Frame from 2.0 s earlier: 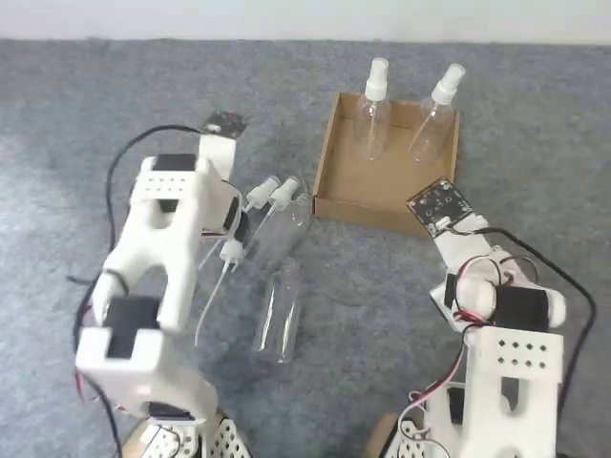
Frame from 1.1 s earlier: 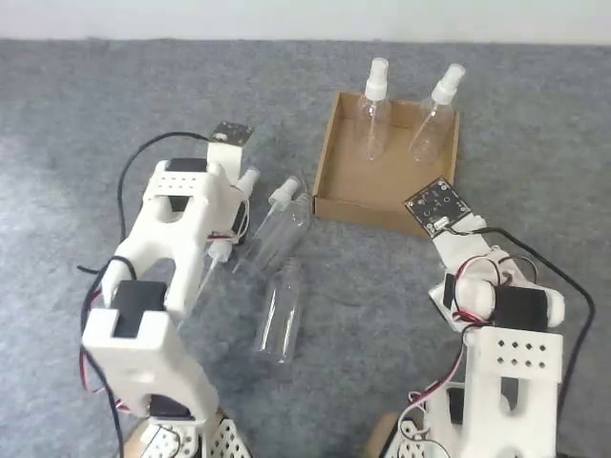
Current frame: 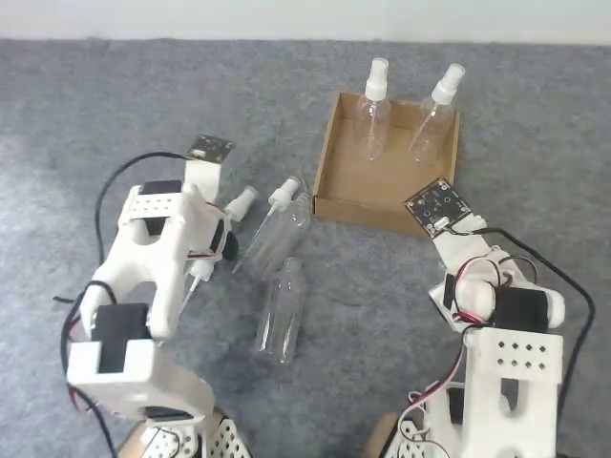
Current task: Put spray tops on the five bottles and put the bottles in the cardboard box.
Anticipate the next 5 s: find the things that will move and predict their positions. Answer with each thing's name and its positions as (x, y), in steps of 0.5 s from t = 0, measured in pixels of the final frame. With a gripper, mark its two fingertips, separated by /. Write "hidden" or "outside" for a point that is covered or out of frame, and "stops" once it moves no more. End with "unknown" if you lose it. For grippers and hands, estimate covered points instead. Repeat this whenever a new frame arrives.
white spray top with curved tube: (196, 282) (196, 282) (189, 282) (166, 256) (153, 177) (119, 164) (157, 167) (190, 166) (202, 167) (211, 173) (203, 161)
clear plastic bottle: hidden hidden hidden hidden (353, 245) (262, 281) (273, 267) (281, 265) (283, 266) stops
left gripper: (206, 246)/(229, 257) (196, 236)/(229, 246) (200, 246)/(212, 252) (172, 216)/(185, 219) (125, 132)/(159, 122) (52, 134)/(95, 109) (102, 132)/(137, 111) (141, 126)/(177, 108) (157, 126)/(193, 110) (171, 131)/(205, 116) (156, 122)/(191, 105)
right gripper: (445, 310)/(477, 288) (445, 310)/(477, 288) (445, 310)/(477, 288) (440, 307)/(473, 284) (324, 233)/(359, 204) (224, 281)/(252, 240) (235, 268)/(267, 231) (240, 263)/(271, 231) (243, 264)/(273, 233) stops

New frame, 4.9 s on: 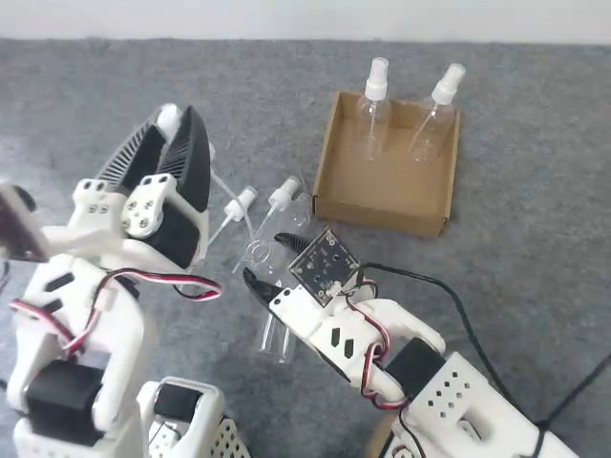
white spray top with curved tube: (201, 161) (207, 161) (237, 194) (267, 226) (272, 230) (274, 231) (274, 230) (275, 227) (282, 216) (293, 198) (303, 175)
clear plastic bottle: (284, 269) (284, 268) (289, 265) (294, 261) (294, 258) (296, 257) (297, 255) (298, 252) (305, 243) (315, 229) (324, 208)
left gripper: (155, 122)/(190, 105) (161, 121)/(198, 107) (200, 152)/(234, 144) (239, 183)/(270, 181) (245, 187)/(274, 186) (247, 190)/(277, 188) (248, 191)/(278, 189) (247, 190)/(278, 187) (246, 184)/(279, 183) (245, 175)/(280, 177) (246, 188)/(290, 197)
right gripper: (244, 268)/(275, 237) (244, 267)/(275, 236) (250, 265)/(280, 233) (255, 263)/(285, 230) (254, 260)/(284, 226) (257, 257)/(287, 225) (259, 255)/(291, 221) (261, 250)/(293, 216) (266, 240)/(299, 206) (273, 225)/(308, 193) (282, 197)/(320, 171)

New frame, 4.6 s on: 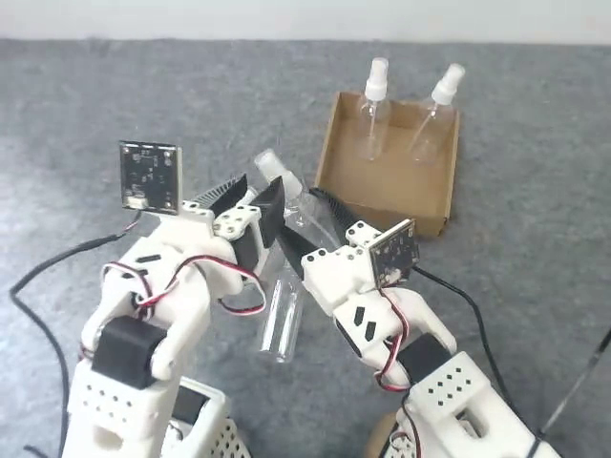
white spray top with curved tube: (295, 195) (305, 170) (315, 146) (288, 148) (286, 161) (333, 130) (367, 104) (361, 126) (361, 135) stops
clear plastic bottle: (317, 226) (325, 204) (333, 182) (308, 182) (304, 190) (344, 157) (369, 128) (364, 150) (363, 157) stops
left gripper: (245, 174)/(281, 176) (246, 192)/(292, 202) (246, 210)/(304, 228) (247, 212)/(312, 236) (248, 210)/(315, 237) (248, 209)/(316, 237) (217, 198)/(224, 198) stops
right gripper: (274, 222)/(310, 190) (284, 191)/(322, 166) (293, 160)/(334, 142) (269, 164)/(309, 145) (263, 171)/(303, 151) (304, 126)/(345, 108) (344, 96)/(382, 92) (339, 122)/(375, 117) (340, 131)/(373, 127) stops

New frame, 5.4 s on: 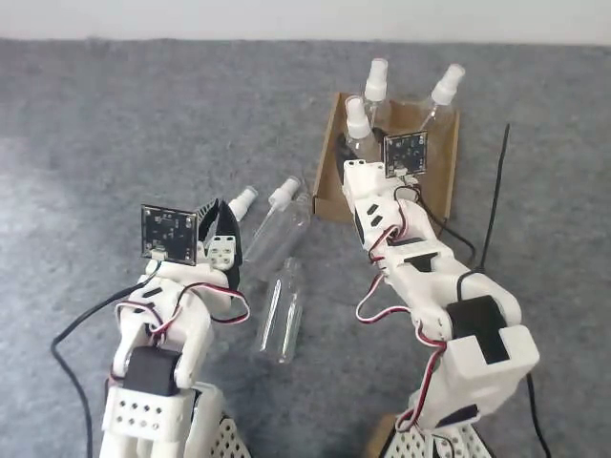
white spray top with curved tube: (361, 136) (355, 140) (356, 142) (359, 146) (364, 150) (368, 146) (370, 144) (370, 144) hidden (370, 144) (370, 144)
left gripper: (217, 198)/(223, 199) (217, 198)/(223, 199) (217, 198)/(223, 199) (217, 198)/(223, 199) (217, 198)/(223, 199) (217, 198)/(223, 199) (217, 198)/(223, 199) (217, 198)/(223, 199) (217, 198)/(223, 199) (183, 203)/(191, 204) (87, 219)/(97, 218)
right gripper: (341, 134)/(374, 129) (335, 136)/(368, 131) (336, 138)/(368, 132) (338, 141)/(372, 135) (343, 145)/(380, 138) (346, 146)/(387, 138) (347, 146)/(390, 138) (347, 133)/(411, 127) (358, 74)/(432, 69) (308, 156)/(384, 141) (249, 287)/(307, 282)

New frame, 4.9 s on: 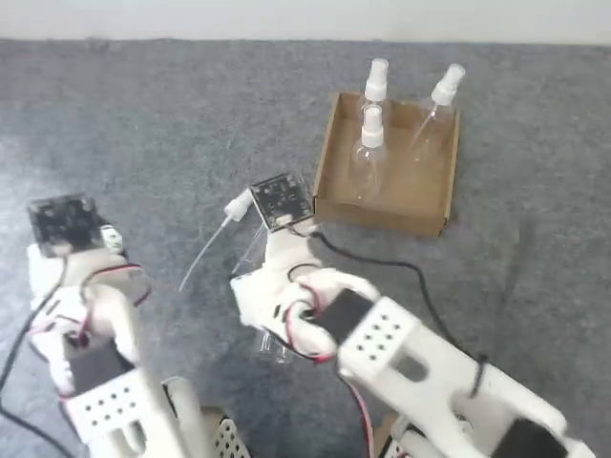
white spray top with tube: (223, 226) (223, 226) (223, 226) (223, 226) (223, 226) (223, 226) (223, 227) (217, 233) (205, 242) (204, 258) (204, 273)
clear plastic bottle: (281, 313) (281, 313) (341, 299) (401, 284) hidden hidden hidden hidden hidden hidden hidden
left gripper: (93, 218)/(101, 217) (67, 224)/(78, 221) (83, 225)/(97, 223) (98, 225)/(116, 225) (199, 199)/(224, 207) (230, 191)/(256, 203) (230, 195)/(253, 207) (227, 199)/(240, 206) (209, 204)/(223, 209) (207, 218)/(222, 222) (206, 232)/(221, 236)
right gripper: (246, 281)/(307, 275) (260, 307)/(305, 311) (322, 294)/(363, 294) (384, 281)/(420, 277) (498, 295)/(534, 299) (513, 306)/(546, 312) (512, 306)/(545, 313) (523, 302)/(555, 308) (524, 293)/(557, 299) (521, 282)/(553, 288) (517, 271)/(550, 277)

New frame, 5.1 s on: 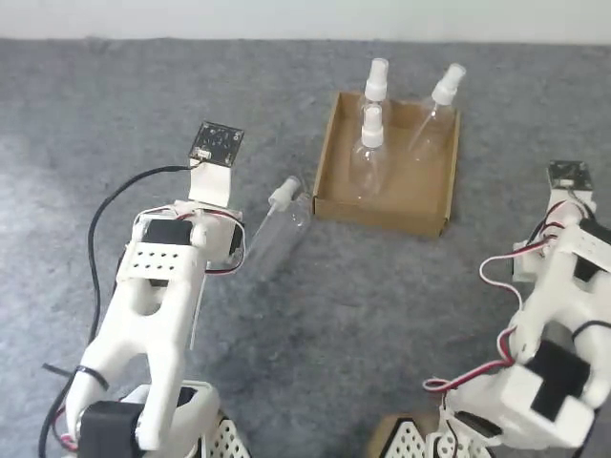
white spray top with tube: (203, 276) (203, 276) (198, 245) (142, 215) (131, 206) (174, 191) (192, 182) (196, 181) (232, 211) (261, 232) (276, 244)
clear plastic bottle: hidden hidden hidden (292, 259) (276, 275) (278, 284) (280, 284) (280, 284) (280, 284) (288, 277) (294, 274)
left gripper: (205, 235)/(221, 239) (205, 235)/(221, 239) (196, 200)/(212, 203) (109, 163)/(138, 158) (76, 158)/(112, 144) (126, 145)/(158, 131) (152, 135)/(183, 125) (154, 132)/(185, 122) (201, 166)/(229, 161) (238, 188)/(264, 188) (258, 200)/(282, 202)
right gripper: (516, 269)/(549, 275) (514, 272)/(546, 276) (450, 252)/(484, 242) (323, 256)/(354, 228) (251, 285)/(278, 245) (248, 291)/(274, 250) (247, 290)/(274, 250) (247, 290)/(274, 250) (248, 290)/(276, 250) (256, 281)/(287, 243) (263, 277)/(294, 239)

